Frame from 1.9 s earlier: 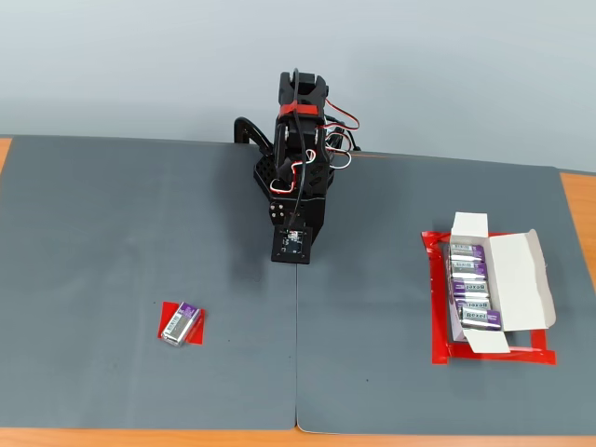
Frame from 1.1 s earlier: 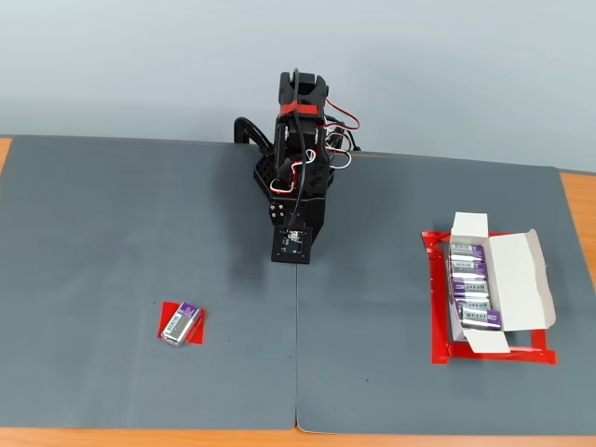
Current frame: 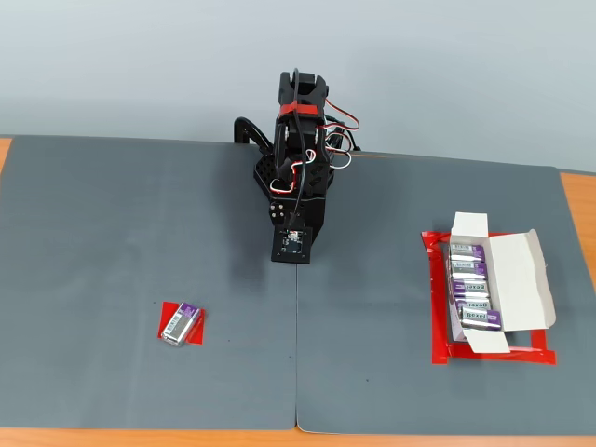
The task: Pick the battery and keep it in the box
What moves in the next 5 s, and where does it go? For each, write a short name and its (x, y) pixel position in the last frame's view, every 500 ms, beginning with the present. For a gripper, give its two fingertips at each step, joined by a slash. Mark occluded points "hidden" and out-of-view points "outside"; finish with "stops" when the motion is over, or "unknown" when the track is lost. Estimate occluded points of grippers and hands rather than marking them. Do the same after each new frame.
gripper: (294, 262)/(294, 262) (294, 262)/(294, 262) (287, 271)/(286, 271) (242, 286)/(242, 286) (184, 304)/(184, 303) (178, 314)/(163, 305) (189, 319)/(163, 307) (195, 326)/(169, 315) (192, 332)/(166, 321) (191, 332)/(165, 320) (187, 329)/(176, 324)

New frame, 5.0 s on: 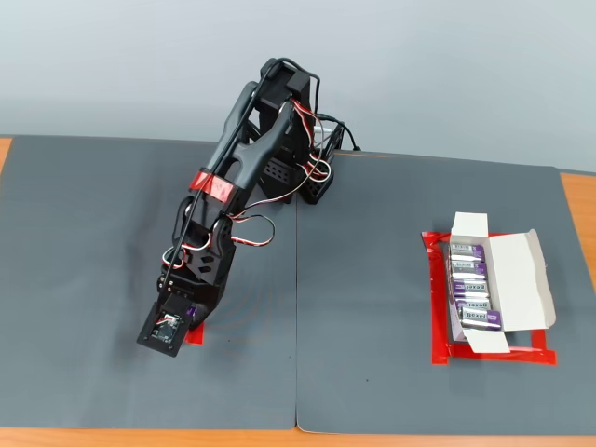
purple and silver 9V battery: (181, 324) (181, 323) (252, 321) (339, 319) (426, 307) (479, 277) (489, 270) (488, 271) (484, 274) (477, 279) (472, 282)
gripper: (187, 329)/(176, 324) (187, 329)/(176, 324) (210, 327)/(197, 323) (310, 337)/(296, 337) (429, 305)/(420, 312) (483, 271)/(478, 280) (492, 266)/(489, 275) (491, 268)/(488, 277) (487, 270)/(485, 278) (488, 270)/(482, 288) (493, 279)/(492, 280)

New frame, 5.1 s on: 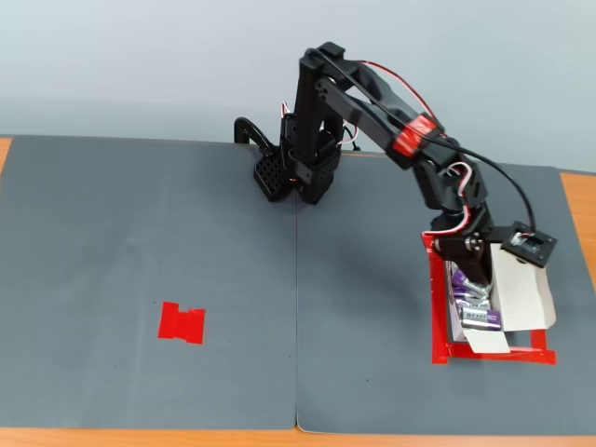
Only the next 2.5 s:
gripper: (490, 285)/(490, 285) (410, 289)/(410, 289) (312, 277)/(312, 277) (300, 280)/(299, 280) (295, 280)/(295, 280) (300, 262)/(300, 262)

